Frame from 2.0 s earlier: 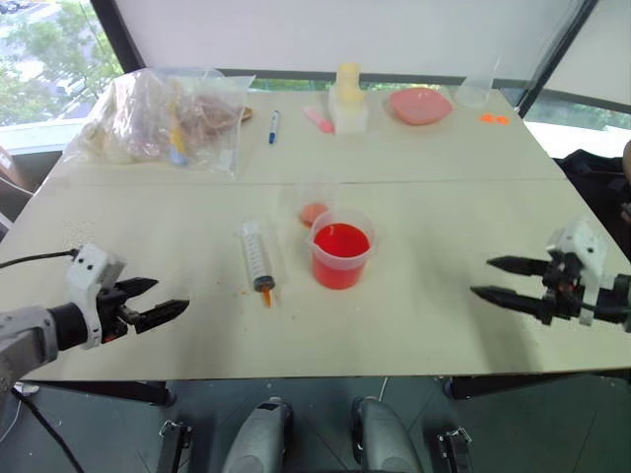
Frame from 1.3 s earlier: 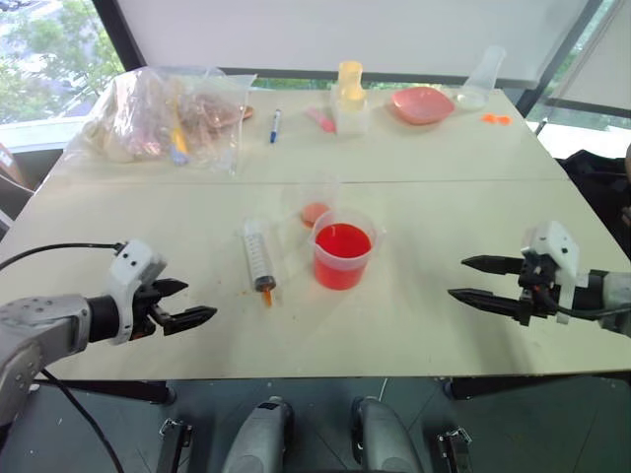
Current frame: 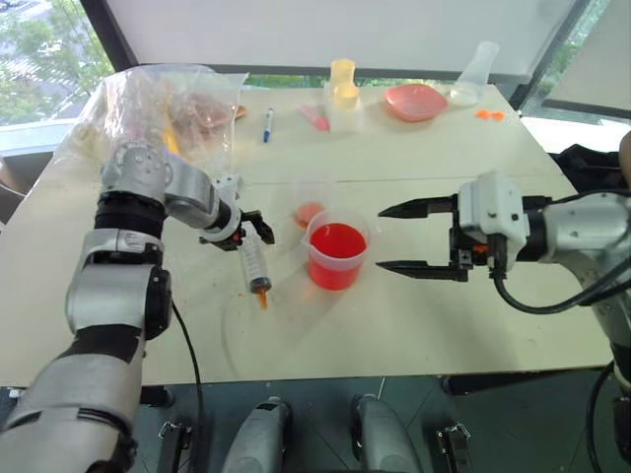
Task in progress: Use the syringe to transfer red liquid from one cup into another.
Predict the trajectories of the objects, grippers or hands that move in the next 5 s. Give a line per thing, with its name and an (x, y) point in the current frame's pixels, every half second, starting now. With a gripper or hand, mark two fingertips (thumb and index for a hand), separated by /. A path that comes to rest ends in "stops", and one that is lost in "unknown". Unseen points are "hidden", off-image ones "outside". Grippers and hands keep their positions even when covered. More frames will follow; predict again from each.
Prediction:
clear syringe with orange tip: (253, 258) (254, 258) (283, 97) (325, 135) (343, 171) (356, 197) (355, 200) (354, 203) (353, 200) (356, 195) (352, 185)
left gripper: (272, 242)/(241, 246) (267, 242)/(248, 246) (294, 75)/(302, 77) (331, 117)/(345, 126) (348, 150)/(362, 167) (359, 176)/(375, 198) (358, 181)/(372, 203) (356, 186)/(370, 209) (355, 184)/(369, 207) (355, 185)/(369, 208) (351, 173)/(366, 195)
right gripper: (378, 214)/(376, 263) (384, 216)/(380, 263) (476, 127)/(447, 169) (448, 108)/(418, 152) (413, 103)/(386, 148) (391, 95)/(365, 141) (381, 117)/(365, 146) (371, 140)/(365, 152) (372, 137)/(368, 145) (377, 126)/(373, 136) (472, 102)/(439, 136)

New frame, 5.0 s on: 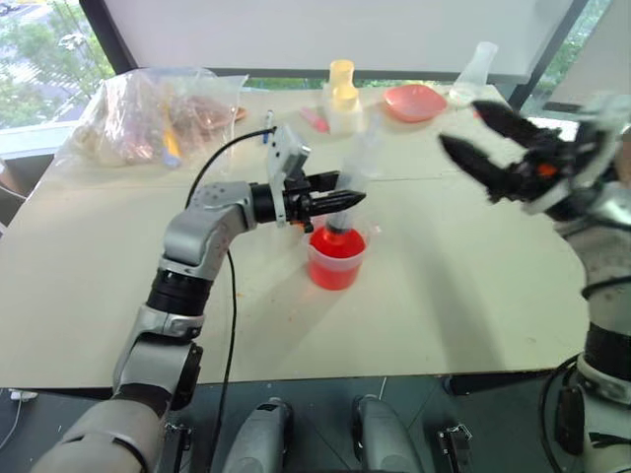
clear syringe with orange tip: (352, 185) (336, 95) (322, 120) (324, 131) (326, 138) (324, 136) (319, 128) (318, 137) (317, 140) (315, 121) (248, 93)
left gripper: (351, 173)/(366, 195) (335, 81)/(353, 97) (319, 109)/(335, 127) (323, 120)/(338, 139) (326, 128)/(340, 148) (324, 126)/(338, 146) (319, 117)/(334, 138) (317, 122)/(332, 143) (315, 122)/(330, 143) (314, 103)/(329, 124) (257, 74)/(266, 80)
right gripper: (472, 102)/(439, 136) (479, 81)/(440, 112) (415, 35)/(378, 77) (386, 37)/(354, 78) (357, 45)/(336, 80) (338, 67)/(335, 77) (336, 55)/(333, 66) (333, 71)/(330, 82) (329, 80)/(327, 91) (346, 79)/(318, 113) (395, 120)/(374, 164)
human hand: outside outside (605, 202)/(620, 209) (600, 199)/(615, 206) (594, 195)/(610, 202) (595, 195)/(611, 202) (595, 195)/(613, 204) (592, 194)/(611, 203) (592, 193)/(611, 202) (595, 193)/(613, 202) (603, 185)/(617, 197)

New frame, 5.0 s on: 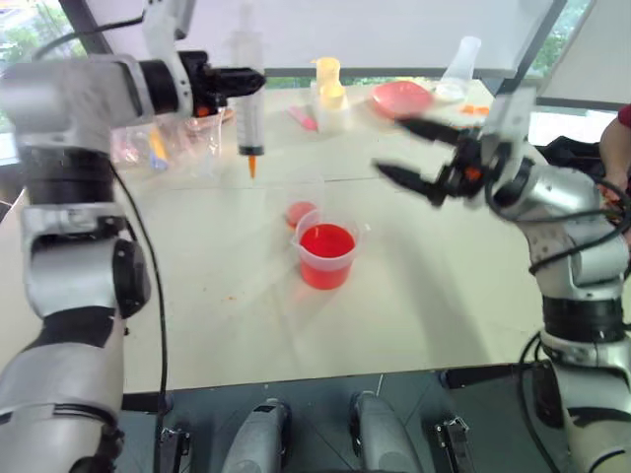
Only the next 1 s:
clear syringe with orange tip: (248, 93) (230, 255) (242, 261)
left gripper: (257, 74)/(266, 80) (238, 232)/(245, 238) (257, 236)/(233, 250)
right gripper: (395, 120)/(374, 164) (335, 230)/(334, 279) (329, 226)/(324, 274)
human hand: (603, 185)/(617, 197) (601, 201)/(619, 209) (608, 205)/(625, 213)

